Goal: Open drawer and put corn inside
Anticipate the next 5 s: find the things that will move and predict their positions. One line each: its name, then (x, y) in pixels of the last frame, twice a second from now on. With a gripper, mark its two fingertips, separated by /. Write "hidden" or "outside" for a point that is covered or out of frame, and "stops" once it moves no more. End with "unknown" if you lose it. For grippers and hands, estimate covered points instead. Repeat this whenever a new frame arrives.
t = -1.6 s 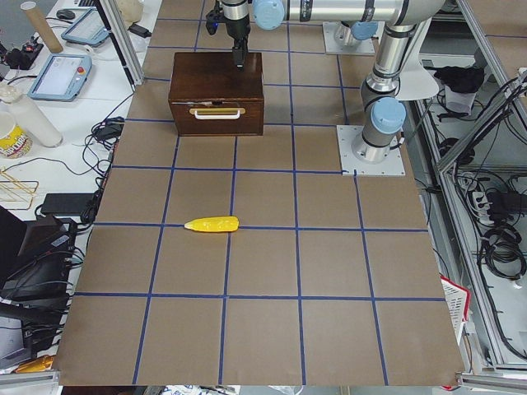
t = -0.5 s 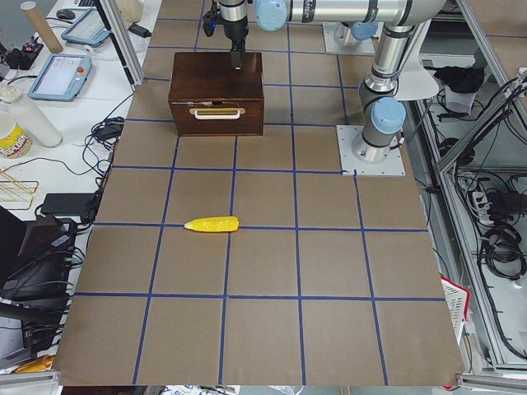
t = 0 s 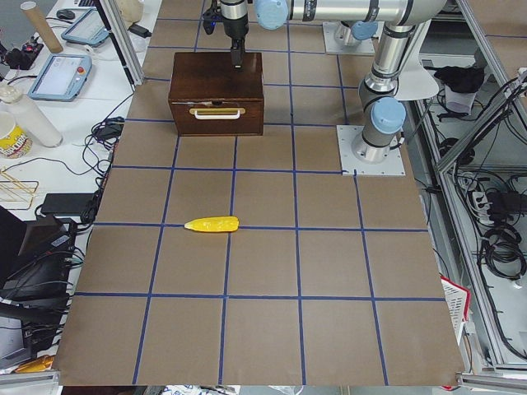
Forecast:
robot's left gripper: (239, 72)/(242, 55) (240, 71)/(242, 54) (238, 72)/(241, 55) (230, 82)/(232, 64) (219, 113)/(221, 91) (213, 128)/(215, 105) (214, 132)/(215, 109) (215, 133)/(216, 111) (217, 135)/(217, 113) stops

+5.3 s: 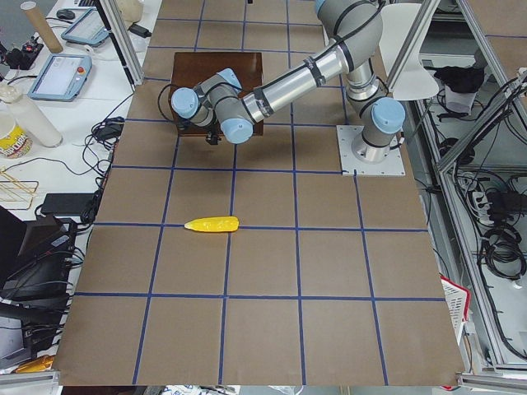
wooden drawer with white handle: (217, 107) (217, 107) (217, 107) (217, 107) (217, 108) (217, 109) (217, 111) (217, 113) (217, 116) (216, 120) (216, 123)
robot's left gripper: (219, 138)/(220, 116) (218, 139)/(220, 117) (217, 142)/(219, 120) (216, 143)/(219, 121) (215, 147)/(218, 125) (215, 148)/(218, 126) (213, 149)/(217, 127) (212, 154)/(216, 131) (211, 156)/(216, 134) (212, 162)/(216, 140) (209, 165)/(214, 142)

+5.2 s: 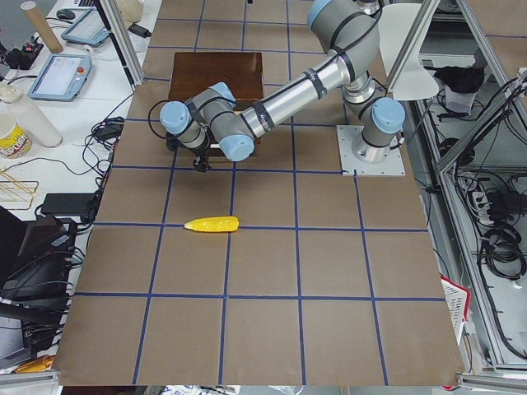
yellow corn cob: (212, 224) (212, 224) (212, 224) (212, 224) (212, 224) (212, 224) (212, 224) (212, 224) (210, 218) (206, 208) (202, 199)
robot's left gripper: (209, 167)/(214, 145) (208, 172)/(214, 149) (209, 173)/(215, 151) (206, 174)/(212, 151) (205, 202)/(210, 178) (210, 221)/(211, 198) (210, 229)/(209, 206) (212, 232)/(211, 210) (213, 232)/(212, 212) (212, 226)/(211, 217) (204, 211)/(204, 202)

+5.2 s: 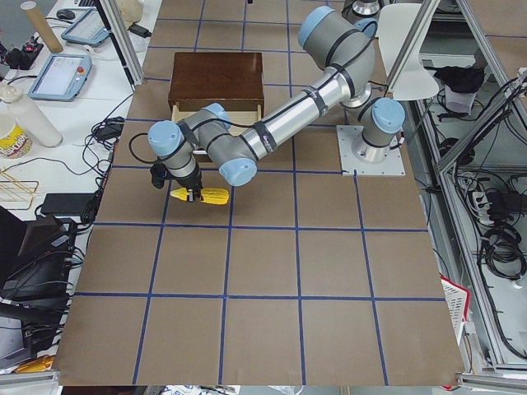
yellow corn cob: (201, 195) (200, 162) (200, 129) (202, 115) (209, 118) (210, 121) (210, 124) (209, 127) stops
robot's left gripper: (201, 199)/(201, 191) (194, 159)/(195, 153) (197, 127)/(198, 121) (205, 116)/(205, 110) (211, 119)/(211, 114) (211, 127)/(211, 121) (210, 130)/(210, 124) (209, 133)/(209, 112) (209, 116)/(210, 96) (209, 87)/(214, 69) (222, 67)/(228, 50)

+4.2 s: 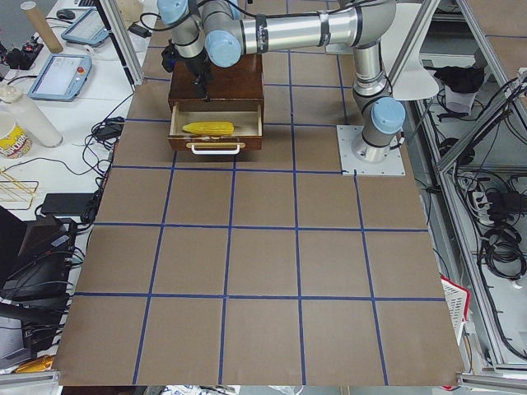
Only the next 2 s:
robot's left gripper: (208, 100)/(211, 80) (214, 73)/(220, 56) (229, 67)/(234, 51) (235, 73)/(240, 56) (237, 72)/(241, 56)

